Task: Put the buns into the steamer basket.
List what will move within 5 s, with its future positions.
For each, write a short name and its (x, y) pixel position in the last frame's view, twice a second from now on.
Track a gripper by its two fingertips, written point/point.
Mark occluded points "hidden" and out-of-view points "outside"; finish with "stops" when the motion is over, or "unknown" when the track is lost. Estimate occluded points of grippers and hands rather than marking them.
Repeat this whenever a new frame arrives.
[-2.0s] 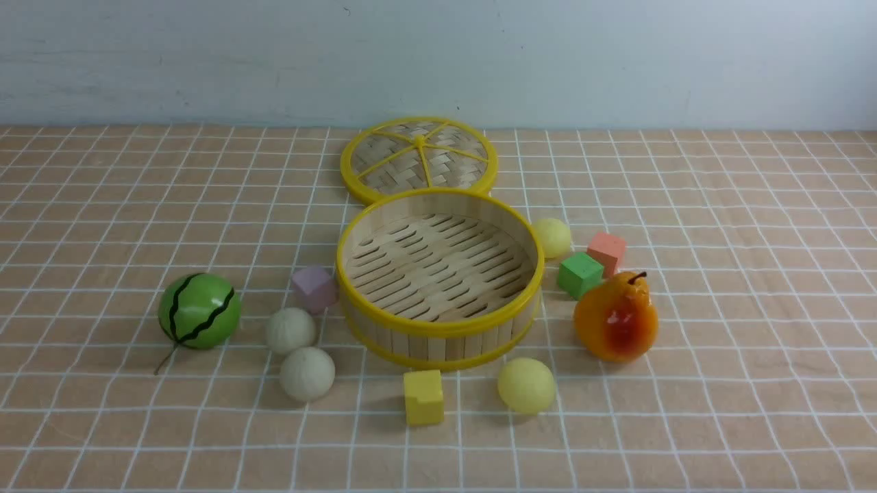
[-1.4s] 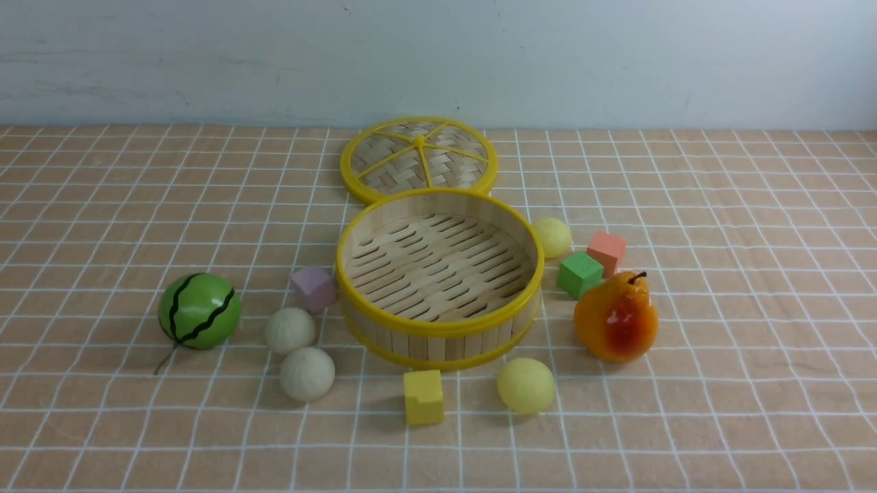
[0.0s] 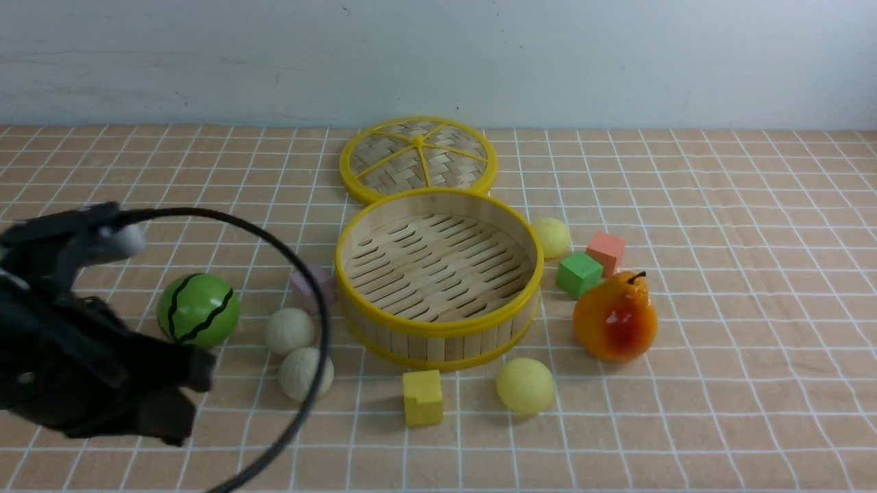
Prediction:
white bun: (307, 374) (307, 374) (306, 375) (306, 377) (402, 277) (426, 293) (430, 303) stops
white bun: (289, 331) hidden hidden hidden (289, 331) (289, 331) (289, 331) (290, 331) (292, 330) (350, 249) (378, 243)
robot's left gripper: (176, 417)/(176, 417) (309, 358)/(323, 359) (300, 354)/(335, 358) (315, 368)/(327, 369) (413, 252)/(413, 253) (430, 291)/(450, 297) (299, 246)/(351, 255) (288, 303)/(316, 308) (291, 307)/(318, 312) (315, 275)/(315, 275) (393, 231)/(398, 232)

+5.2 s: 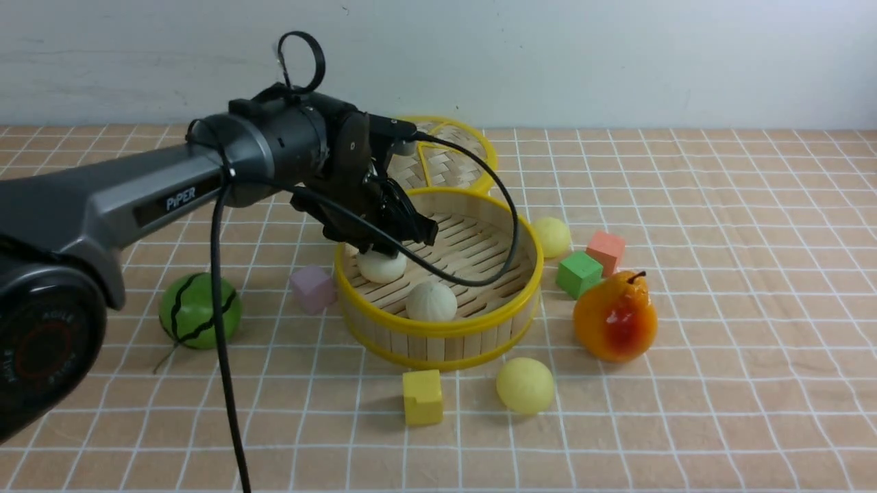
yellow bun: (525, 386) (525, 386) (525, 386) (525, 386) (525, 386) (525, 386) (525, 386) (525, 386) (527, 388) (512, 333) (492, 262)
green toy watermelon: (200, 311) (212, 315) (219, 314) (214, 314) (205, 313) stops
robot's left gripper: (382, 241)/(410, 246) (376, 146)/(384, 147) (148, 325)/(148, 325) (107, 452)/(107, 452) (112, 466)/(112, 466) stops
robot's right gripper: outside outside outside outside outside (717, 396)/(719, 396) (536, 394)/(560, 378) (503, 375)/(531, 360) (511, 383)/(522, 376) (528, 348)/(529, 347) (490, 253)/(492, 252)

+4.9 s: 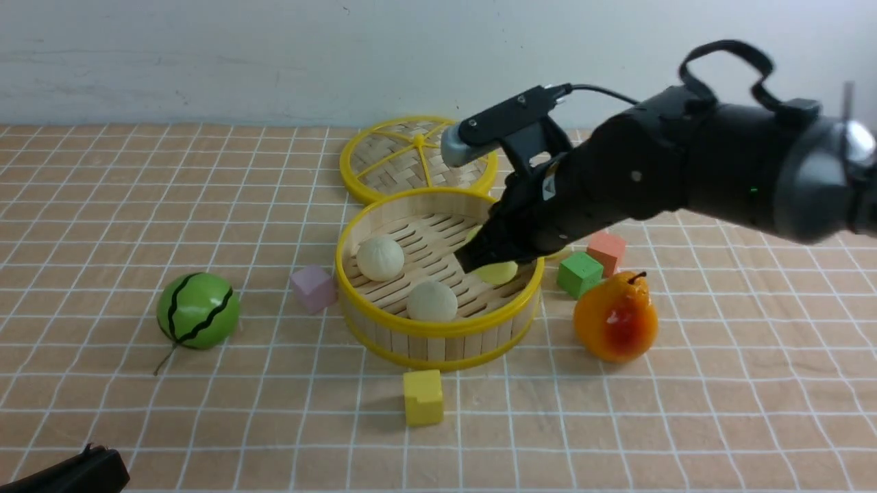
yellow bun: (492, 260) (493, 270) (493, 281) stops
yellow bun: (550, 238) (550, 238) (550, 238) (550, 238) (551, 237) (555, 215) (522, 191) (462, 209) (456, 231) (452, 242) (452, 242)
robot's right gripper: (492, 243)/(494, 242) (485, 278)/(508, 263) (580, 219)/(618, 208) (543, 216)/(570, 210) (534, 230)/(556, 226) (550, 222)/(550, 222) (553, 150)/(554, 150) (452, 207)/(456, 205) (453, 207)/(490, 193) (604, 106)/(605, 106) (813, 310)/(815, 310)

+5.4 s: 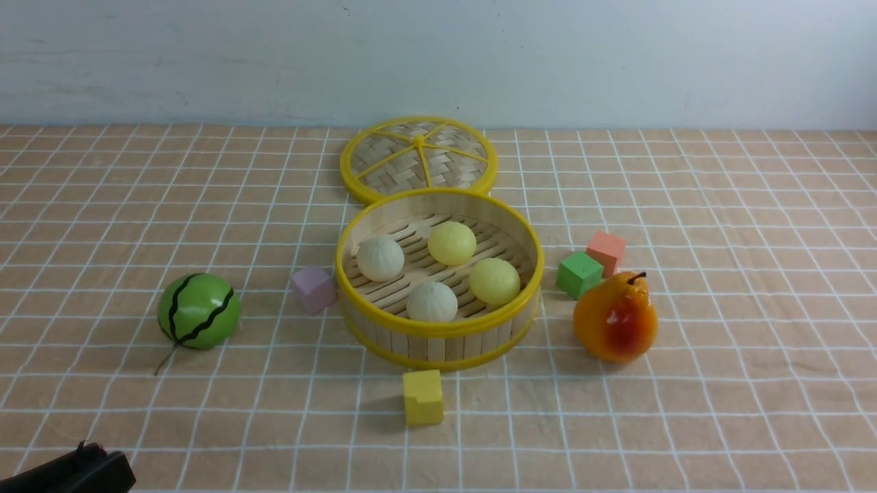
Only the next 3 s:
robot's left gripper: (103, 463)/(122, 470) (102, 463)/(122, 470) (102, 463)/(123, 470) (101, 463)/(123, 470) outside/(7, 445) outside outside

